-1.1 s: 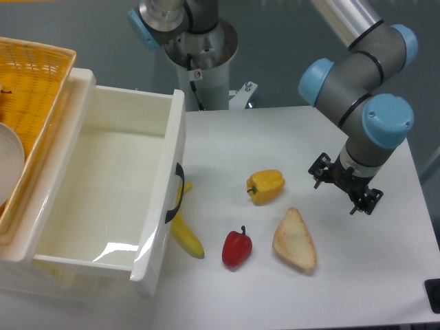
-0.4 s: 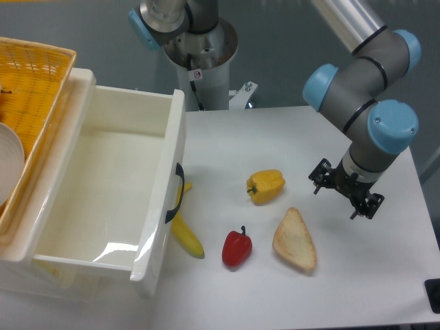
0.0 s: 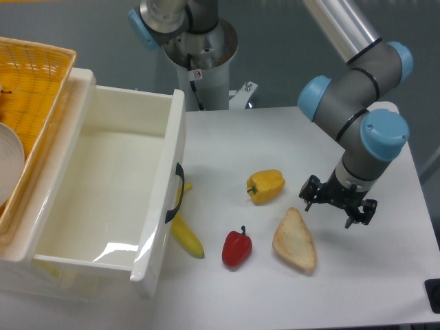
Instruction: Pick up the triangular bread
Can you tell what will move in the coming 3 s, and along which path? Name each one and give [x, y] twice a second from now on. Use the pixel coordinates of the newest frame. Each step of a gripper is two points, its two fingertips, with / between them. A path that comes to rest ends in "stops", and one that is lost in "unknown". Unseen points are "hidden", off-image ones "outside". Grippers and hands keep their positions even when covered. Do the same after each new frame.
triangular bread: [294, 242] [294, 242] [294, 242] [294, 242] [297, 244] [310, 246] [320, 239]
gripper: [347, 223]/[310, 209] [338, 225]/[302, 212] [322, 218]/[288, 205] [311, 221]/[279, 208] [297, 218]/[294, 216] [311, 223]/[311, 223] [330, 210]/[330, 210]

